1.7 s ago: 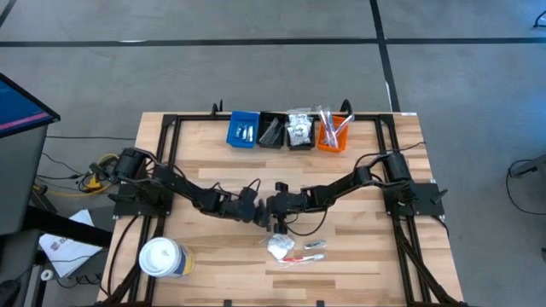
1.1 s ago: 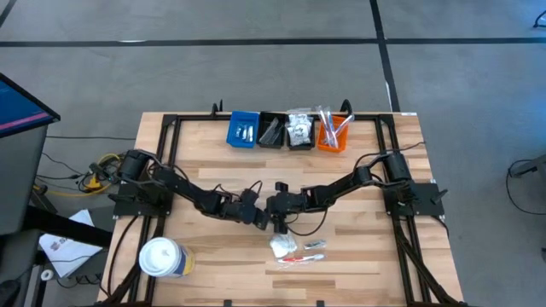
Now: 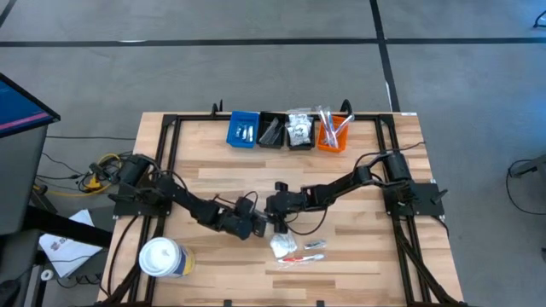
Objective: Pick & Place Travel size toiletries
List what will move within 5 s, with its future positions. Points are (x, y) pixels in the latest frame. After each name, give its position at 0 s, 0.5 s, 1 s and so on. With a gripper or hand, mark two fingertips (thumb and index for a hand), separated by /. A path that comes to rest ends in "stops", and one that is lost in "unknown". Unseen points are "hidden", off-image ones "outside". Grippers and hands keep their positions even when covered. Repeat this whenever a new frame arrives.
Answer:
robot's left gripper: (261, 221)/(261, 221) (258, 222)/(258, 222) (245, 213)/(245, 213) (239, 206)/(239, 206) (241, 199)/(241, 199) (245, 193)/(245, 193) (250, 190)/(250, 190) (252, 204)/(252, 204) (253, 207)/(253, 207) stops
robot's right gripper: (268, 211)/(268, 211) (269, 213)/(269, 213) (270, 214)/(270, 214) (270, 216)/(270, 216) (270, 216)/(270, 216) (270, 216)/(270, 216) (270, 217)/(270, 217) (270, 217)/(270, 217) (269, 225)/(269, 224) (266, 225)/(266, 221) (266, 216)/(267, 214)

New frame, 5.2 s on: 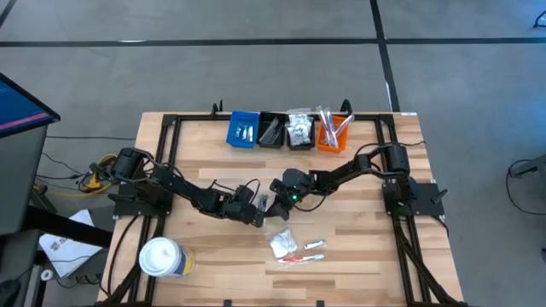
black comb in clear wrapper: (261, 210) (263, 211) (266, 211) (268, 211) (270, 211) stops
robot's left gripper: (254, 213)/(254, 213) (254, 214)/(254, 214) (255, 215)/(255, 215) (259, 218)/(259, 218) (259, 218)/(259, 218) (259, 214)/(259, 214) (262, 209)/(262, 209) (269, 209)/(269, 209) stops
robot's right gripper: (267, 219)/(268, 217) (270, 223)/(271, 221) (276, 217)/(276, 214) (282, 218)/(281, 215) (286, 212)/(285, 209) (282, 208)/(281, 205) (281, 208)/(280, 205) (282, 209)/(281, 206) (282, 209)/(281, 206) (278, 210)/(279, 207) (276, 212)/(280, 203)

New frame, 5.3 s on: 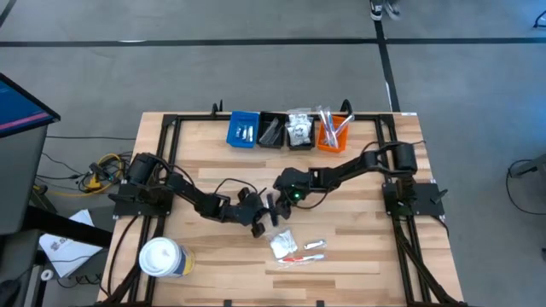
black comb in clear wrapper: (272, 210) (271, 207) (272, 200) (272, 193) (272, 188) (274, 190) (284, 196) (292, 203) (293, 206) (292, 205) (290, 199)
human hand on the left: outside outside outside outside (450, 63)/(443, 69) (455, 97)/(446, 103) (483, 123)/(476, 130) (487, 129)/(479, 135) (473, 121)/(464, 125) (470, 114)/(461, 118) (479, 144)/(470, 148)
robot's left gripper: (268, 210)/(268, 210) (268, 208)/(268, 208) (268, 209)/(268, 210) (262, 204)/(262, 204) (262, 204)/(262, 204) (262, 204)/(262, 204) (271, 205)/(271, 205) (283, 205)/(283, 206) (282, 203)/(282, 211) (281, 202)/(282, 211) (280, 196)/(281, 206)
robot's right gripper: (273, 216)/(277, 209) (272, 217)/(275, 211) (276, 213)/(276, 213) (277, 197)/(277, 197) (277, 190)/(277, 190) (275, 194)/(275, 194) (287, 196)/(287, 196) (296, 207)/(296, 207) (296, 209)/(296, 209) (296, 209)/(296, 209) (292, 199)/(292, 199)

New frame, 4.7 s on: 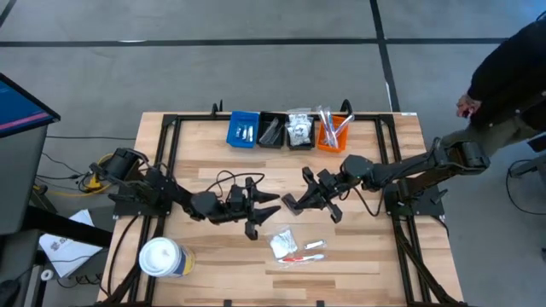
black comb in clear wrapper: (292, 204) (289, 195) (287, 187) (286, 182) (286, 182) (286, 180) (286, 180) (287, 184) (288, 187) (280, 176) (271, 161)
human hand on the left: (469, 113)/(461, 116) (485, 165)/(477, 170) (501, 212)/(493, 217) (520, 234)/(510, 239) (507, 216)/(497, 211) (537, 232)/(532, 228) (538, 252)/(532, 247) (538, 263)/(531, 258) (539, 262)/(533, 257) (534, 272)/(527, 267) (528, 286)/(519, 280)
robot's left gripper: (280, 198)/(281, 208) (280, 191)/(281, 200) (282, 182)/(283, 191) (285, 178)/(286, 187) (285, 175)/(287, 184) (285, 172)/(287, 180) (286, 175)/(286, 176) (288, 181)/(288, 181) (289, 184)/(289, 184) (286, 183)/(286, 184) (271, 157)/(272, 158)
robot's right gripper: (295, 207)/(295, 207) (291, 195)/(291, 195) (289, 190)/(289, 190) (289, 186)/(289, 186) (289, 184)/(288, 184) (288, 183)/(288, 183) (288, 183)/(288, 183) (289, 187)/(288, 181) (290, 192)/(288, 181) (300, 192)/(298, 183) (310, 194)/(308, 187)

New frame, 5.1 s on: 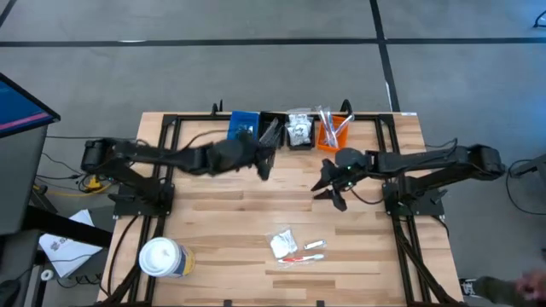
black comb in clear wrapper: (270, 158) (271, 138) (269, 134) stops
robot's left gripper: (274, 149)/(274, 150) (280, 121)/(280, 122) (274, 118)/(274, 118) (274, 121)/(275, 122) (271, 114)/(275, 118) (289, 135)/(290, 137) (298, 167)/(298, 167) (298, 193)/(298, 194) (287, 224)/(287, 225) (284, 230)/(284, 230) (283, 252)/(283, 252)
robot's right gripper: (312, 198)/(311, 191) (313, 201)/(312, 196) (313, 205)/(312, 200) (312, 205)/(311, 200) (313, 205)/(311, 200) (315, 210)/(314, 204) (316, 217)/(314, 212) (315, 217)/(313, 211) (315, 216)/(313, 211) (315, 216)/(313, 211) (317, 235)/(314, 230)

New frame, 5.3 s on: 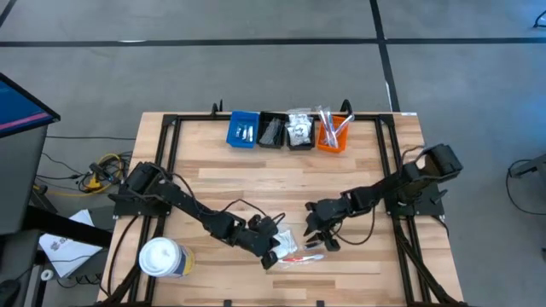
white toiletry in clear packet: (282, 244) (282, 240) (281, 235) (280, 231) (280, 232) (283, 229) (307, 221) (345, 211) (338, 212) (328, 203) (327, 200)
robot's left gripper: (279, 245)/(279, 245) (272, 238)/(272, 238) (273, 233)/(273, 233) (276, 231)/(276, 231) (278, 230)/(278, 230) (276, 230)/(276, 230) (257, 209)/(257, 209) (274, 201)/(274, 206) (309, 194)/(307, 210) (311, 195)/(308, 211) (313, 190)/(311, 205)
robot's right gripper: (307, 242)/(305, 237) (305, 239)/(303, 234) (303, 234)/(300, 228) (296, 233)/(293, 228) (290, 233)/(287, 228) (290, 231)/(289, 230) (311, 215)/(310, 215) (353, 207)/(353, 207) (340, 211)/(340, 211) (331, 201)/(331, 201) (329, 196)/(329, 196)

